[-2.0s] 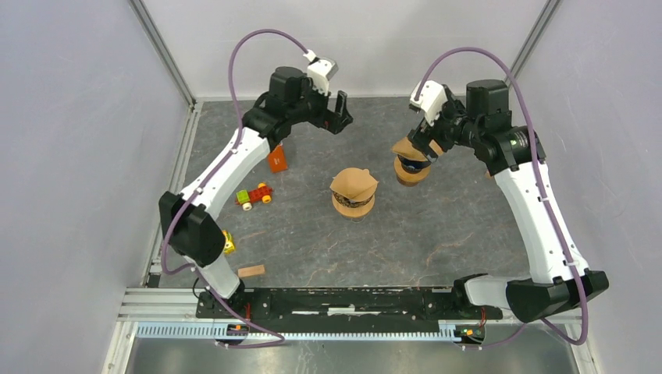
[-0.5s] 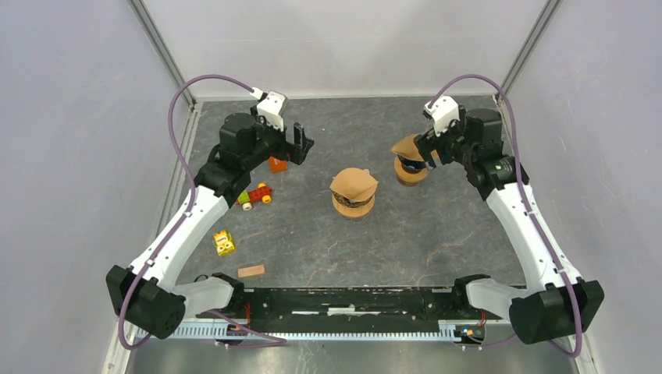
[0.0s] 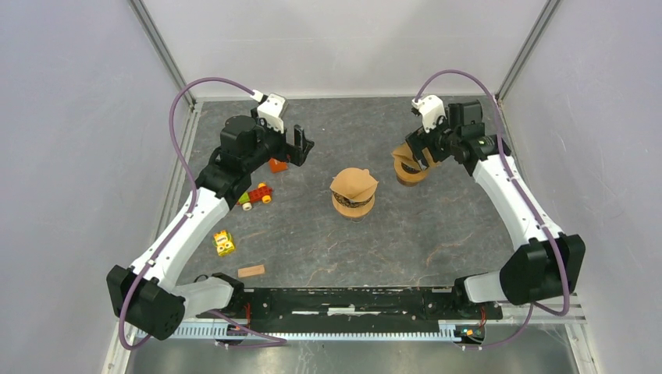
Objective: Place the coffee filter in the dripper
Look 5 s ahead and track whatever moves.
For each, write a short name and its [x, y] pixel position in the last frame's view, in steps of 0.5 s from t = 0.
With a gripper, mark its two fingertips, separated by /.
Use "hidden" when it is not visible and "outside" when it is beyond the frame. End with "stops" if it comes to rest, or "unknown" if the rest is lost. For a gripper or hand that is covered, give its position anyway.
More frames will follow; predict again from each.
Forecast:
robot's left gripper: [285, 130]/[312, 142] [286, 130]/[313, 141] [287, 130]/[313, 141] [287, 129]/[313, 141] [287, 129]/[314, 141] [288, 130]/[315, 141] [305, 132]/[329, 144] [348, 134]/[369, 149] [348, 132]/[371, 147] [346, 134]/[369, 149] [344, 136]/[367, 150]

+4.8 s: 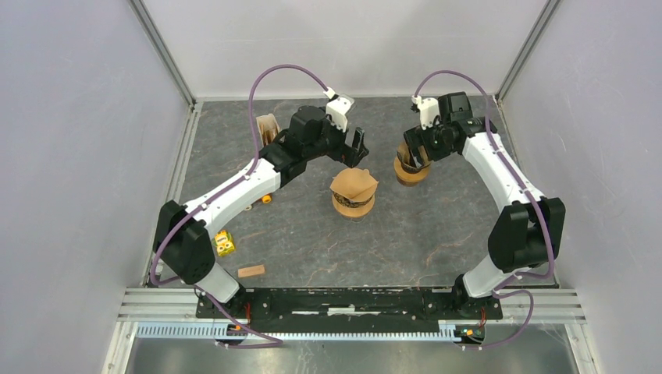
robot's left gripper: [344, 136]/[367, 151] [342, 137]/[365, 151] [341, 136]/[364, 151] [339, 135]/[363, 151] [337, 135]/[361, 151] [333, 130]/[358, 147] [331, 129]/[356, 146] [330, 129]/[354, 147] [313, 127]/[338, 144] [256, 132]/[286, 140] [238, 132]/[270, 138]
robot's right gripper: [412, 163]/[436, 153] [412, 157]/[436, 145] [415, 153]/[439, 141] [416, 149]/[441, 137] [418, 144]/[443, 131] [421, 149]/[446, 134] [419, 161]/[443, 147] [420, 154]/[445, 139] [420, 144]/[447, 127] [422, 128]/[452, 107] [420, 128]/[450, 105]

